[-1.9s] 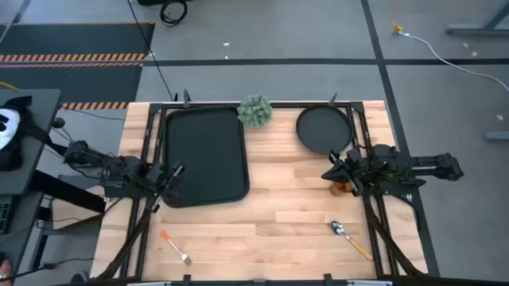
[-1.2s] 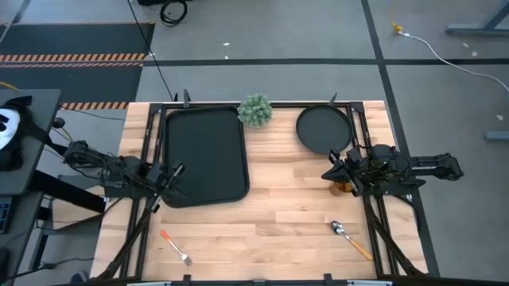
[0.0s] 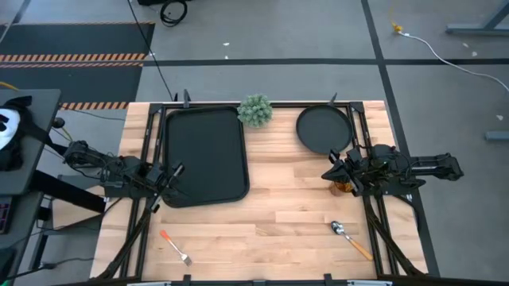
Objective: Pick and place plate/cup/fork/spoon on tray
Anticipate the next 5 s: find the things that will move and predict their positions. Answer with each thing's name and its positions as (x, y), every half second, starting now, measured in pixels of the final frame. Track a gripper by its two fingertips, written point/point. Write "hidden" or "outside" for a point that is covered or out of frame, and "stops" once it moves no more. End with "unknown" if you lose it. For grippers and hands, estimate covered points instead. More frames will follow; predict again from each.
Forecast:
robot's left gripper: (188, 196)/(188, 197) (188, 196)/(188, 197) (185, 193)/(184, 194) (180, 185)/(179, 186) (192, 170)/(192, 171) (194, 155)/(194, 156) (227, 177)/(227, 178) (242, 194)/(245, 196) (220, 198)/(229, 209) (202, 208)/(201, 222) (194, 203)/(193, 214)
robot's right gripper: (322, 177)/(321, 176) (322, 177)/(321, 176) (322, 177)/(321, 176) (322, 177)/(321, 176) (322, 177)/(321, 176) (322, 177)/(321, 176) (319, 169)/(319, 169) (320, 169)/(320, 168) (317, 171)/(317, 171) (302, 168)/(302, 167) (304, 170)/(304, 170)

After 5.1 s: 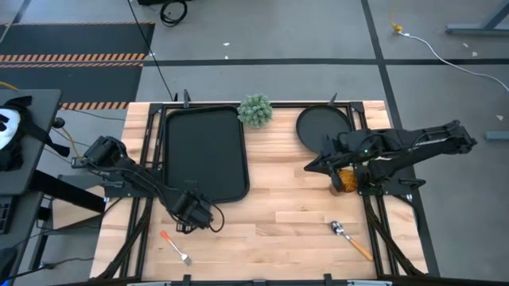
black rectangular tray: (206, 156) (211, 162) (220, 173) (230, 185) (232, 188) (232, 188) (243, 181) (247, 179) stops
robot's left gripper: (192, 201)/(191, 211) (197, 212)/(197, 214) (241, 212)/(244, 214) (290, 189)/(290, 189) (254, 178)/(254, 178) (239, 195)/(239, 195) (271, 193)/(271, 193) (277, 173)/(277, 173) (239, 155)/(239, 155) (191, 145)/(191, 149) (175, 129)/(179, 141)
robot's right gripper: (305, 170)/(304, 170) (313, 172)/(313, 172) (315, 166)/(314, 166) (320, 172)/(320, 171) (316, 171)/(316, 170) (305, 178)/(305, 178) (303, 179)/(303, 179) (299, 170)/(299, 170) (299, 146)/(299, 146) (292, 140)/(292, 140) (289, 139)/(298, 133)

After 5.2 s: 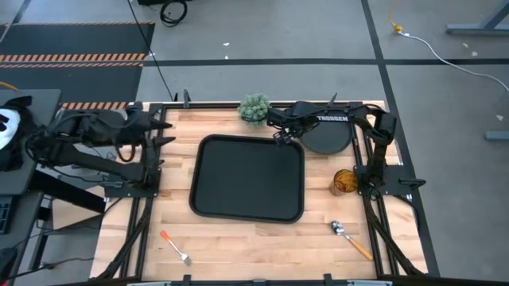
round black plate: (324, 130) (325, 130) (326, 130) (327, 129) (328, 130) (314, 131) (271, 151) (242, 180) (244, 181) (244, 182) (247, 184)
robot's left gripper: (174, 127)/(177, 138) (207, 138)/(209, 147) (210, 133)/(212, 141) (197, 126)/(200, 134) (197, 126)/(200, 134) (196, 125)/(198, 133) (196, 125)/(198, 134) (175, 146)/(178, 153) (174, 159)/(178, 165) (178, 167)/(181, 173) (181, 173)/(183, 179)
robot's right gripper: (288, 137)/(301, 130) (294, 129)/(308, 123) (293, 135)/(303, 131) (298, 131)/(303, 129) (301, 142)/(305, 140) (305, 139)/(305, 139) (257, 177)/(257, 176) (260, 201)/(259, 200) (265, 202)/(264, 201) (272, 206)/(268, 199) (293, 220)/(290, 213)

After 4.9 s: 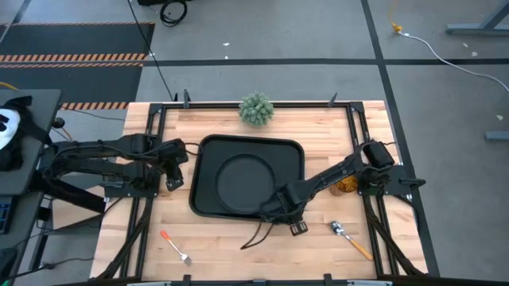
black rectangular tray: (247, 178) (256, 180) stops
round black plate: (246, 184) (254, 186) (254, 186) (254, 186) (254, 186) (259, 183) (263, 180) stops
small green plant: (256, 110) (256, 110) (256, 110) (256, 110) (256, 110) (256, 110) (256, 110) (256, 110) (254, 111) (256, 114) (271, 124)
robot's left gripper: (180, 172)/(183, 178) (183, 177)/(185, 184) (187, 178)/(189, 185) (207, 168)/(209, 176) (210, 163)/(211, 171) (204, 162)/(205, 170) (201, 153)/(203, 161) (201, 125)/(205, 131) (210, 109)/(213, 114) (202, 88)/(204, 90) (200, 89)/(200, 89)
robot's right gripper: (290, 220)/(287, 212) (309, 214)/(305, 207) (284, 200)/(283, 192) (257, 192)/(258, 184) (265, 184)/(265, 177) (271, 169)/(272, 162) (258, 149)/(261, 142) (254, 108)/(261, 93) (258, 113)/(261, 102) (256, 110)/(257, 106) (253, 107)/(253, 106)

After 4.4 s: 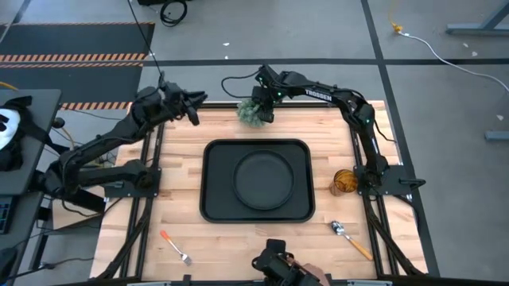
small green plant: (253, 112) (268, 122) (284, 132) (296, 141) (294, 145) (293, 148) stops
amber cup: (344, 182) (344, 182) (344, 182) (344, 182) (344, 182) (344, 182) (344, 182) (344, 182) (344, 182) (340, 176) (278, 147)
robot's left gripper: (204, 92)/(207, 95) (199, 87)/(200, 87) (193, 88)/(193, 88) (186, 90)/(186, 90) (188, 94)/(189, 94) (189, 96)/(191, 98) (189, 102)/(189, 105) (194, 122)/(194, 125) (197, 130)/(196, 133) (197, 131)/(196, 136) (214, 122)/(212, 135)
robot's right gripper: (257, 112)/(258, 106) (253, 109)/(253, 108) (279, 123)/(280, 123) (303, 139)/(303, 138) (297, 147)/(297, 146) (296, 147)/(297, 146) (301, 146)/(305, 137) (323, 175)/(333, 170) (331, 187)/(340, 183) (328, 184)/(329, 183) (284, 152)/(285, 152)

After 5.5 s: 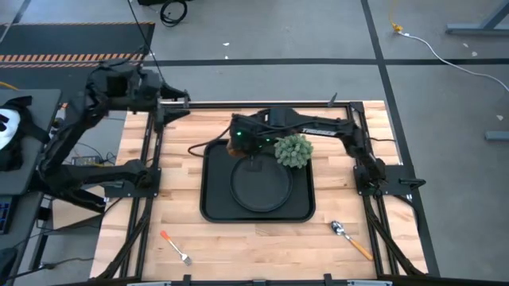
amber cup: (238, 147) (223, 151) (223, 156) (222, 157) (221, 155) stops
robot's left gripper: (187, 96)/(190, 113) (179, 99)/(184, 115) (179, 99)/(184, 115) (179, 101)/(183, 116) (179, 101)/(183, 116) (178, 101)/(182, 116) (171, 103)/(175, 118) (175, 111)/(176, 128) (177, 115)/(177, 133) stops
robot's right gripper: (245, 152)/(245, 152) (229, 156)/(229, 156) (232, 160)/(231, 159) (225, 158)/(224, 152) (223, 158)/(222, 152) (224, 157)/(223, 152) (223, 152)/(222, 146) (225, 146)/(225, 140) (226, 145)/(226, 139) (226, 145)/(226, 139) (231, 141)/(231, 135)

